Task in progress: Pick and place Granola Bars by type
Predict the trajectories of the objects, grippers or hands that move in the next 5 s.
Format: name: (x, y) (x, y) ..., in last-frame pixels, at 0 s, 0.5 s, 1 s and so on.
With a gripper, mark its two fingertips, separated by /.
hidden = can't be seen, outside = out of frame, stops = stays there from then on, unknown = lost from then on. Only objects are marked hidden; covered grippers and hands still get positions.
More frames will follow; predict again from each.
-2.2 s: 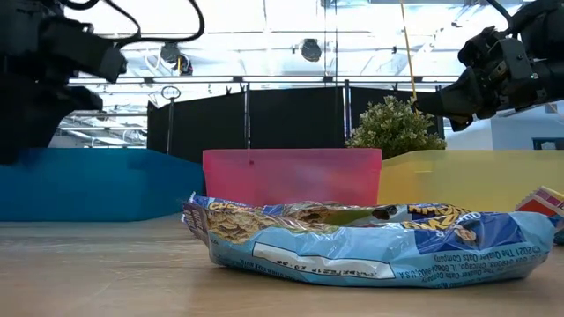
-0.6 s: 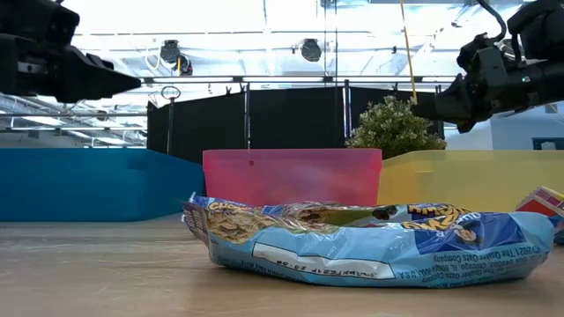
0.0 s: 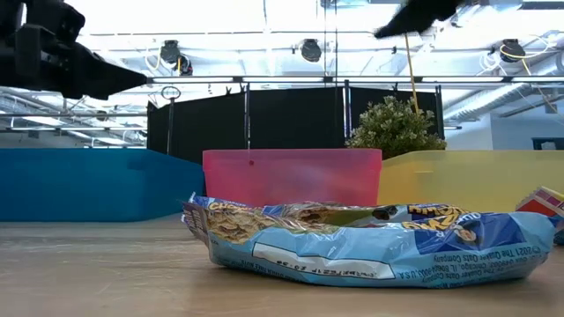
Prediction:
light blue Quaker granola bar: (370, 225) (370, 225) (370, 225) (370, 225) (372, 225) (318, 80) (217, 35) (152, 80) (127, 101) (122, 107) hidden
robot's left gripper: (145, 76)/(143, 75) (145, 77)/(143, 76) (145, 78)/(143, 76) (145, 78)/(143, 76) (145, 78)/(143, 77) (145, 81)/(143, 79) (142, 43)/(140, 41) outside outside outside outside
robot's right gripper: (379, 38)/(379, 38) (346, 44)/(345, 44) outside/(353, 42) (416, 153)/(396, 155) (440, 219)/(419, 216) (418, 116)/(410, 124) (254, 52)/(255, 56) (190, 109)/(192, 109) (166, 102)/(168, 104) (164, 120)/(167, 121) (163, 131)/(166, 132)

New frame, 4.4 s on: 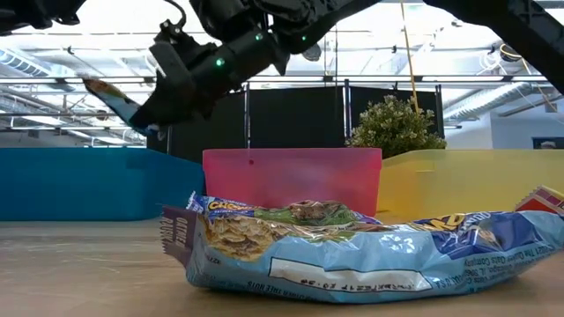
robot's left gripper: outside outside outside outside outside (128, 18)/(126, 16) (199, 29)/(193, 20) (284, 91)/(266, 60) (266, 177)/(256, 182) (250, 219)/(235, 237) (241, 239)/(229, 252)
robot's right gripper: (163, 115)/(165, 116) (163, 131)/(165, 132) (161, 130)/(168, 134) (215, 44)/(216, 49) outside (414, 39)/(414, 39) stops

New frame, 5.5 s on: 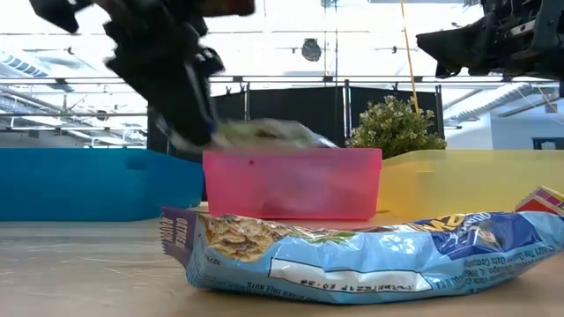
light blue Quaker granola bar: (368, 258) (368, 258) (368, 258) (368, 258) (368, 258) (368, 258) (368, 258) (368, 258) (368, 258) (405, 258) (407, 255)
green and blue Chewy granola bar: (254, 139) (135, 64) (129, 148) hidden hidden hidden hidden hidden hidden hidden hidden
robot's left gripper: (215, 142)/(207, 140) (121, 71)/(117, 72) (102, 150)/(97, 152) (107, 165)/(103, 167) (106, 185)/(101, 188) (105, 186)/(97, 190) (136, 139)/(127, 142) (202, 94)/(187, 67) (344, 103)/(342, 20) (275, 237)/(234, 263) (298, 233)/(240, 260)

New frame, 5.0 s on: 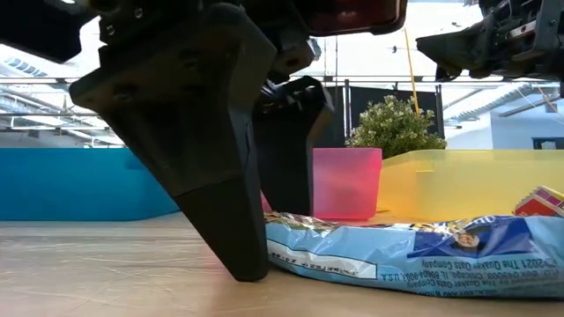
light blue Quaker granola bar: (407, 255) (367, 249) (327, 243) (234, 82) hidden hidden hidden hidden hidden hidden hidden
robot's left gripper: (298, 233)/(240, 260) (306, 241)/(251, 250) (249, 240)/(232, 241) (165, 39)/(156, 35) (117, 98)/(114, 97) (91, 153)/(89, 153) (81, 176)/(76, 176) (90, 161)/(74, 160) (173, 12)/outside (147, 14)/(146, 14) (186, 5)/(186, 5)

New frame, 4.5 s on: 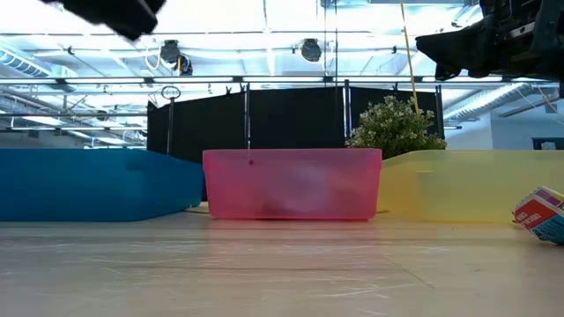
robot's left gripper: (147, 14)/(146, 14) (186, 5)/(186, 5) (158, 21)/(158, 20) (135, 63)/(134, 63) (126, 71)/(126, 71) (125, 95)/(125, 95) (129, 94)/(124, 92) (131, 91)/(125, 89) (135, 87)/(130, 86) (137, 82)/(132, 81) (137, 82)/(132, 81)
robot's right gripper: (417, 41)/(417, 41) (417, 40)/(417, 40) (417, 43)/(417, 43) (417, 44)/(417, 44) (417, 48)/(417, 48) (417, 50)/(417, 50) (395, 48)/(395, 48) (381, 30)/(381, 30) outside outside outside

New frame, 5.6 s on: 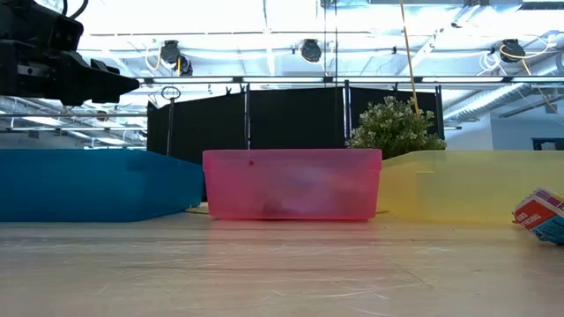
teal and red granola bar: (555, 217) (549, 217) (542, 216) (541, 216) (541, 216) (541, 216) (541, 216) (541, 216) (542, 216) (542, 210) (530, 165)
robot's right gripper: outside outside (546, 44)/(539, 50) (438, 118)/(436, 118) (458, 184)/(456, 183) (461, 186)/(451, 183) (450, 97)/(444, 103) (500, 62)/(481, 79) outside/(528, 162) outside/(535, 212) (542, 159)/(526, 161)

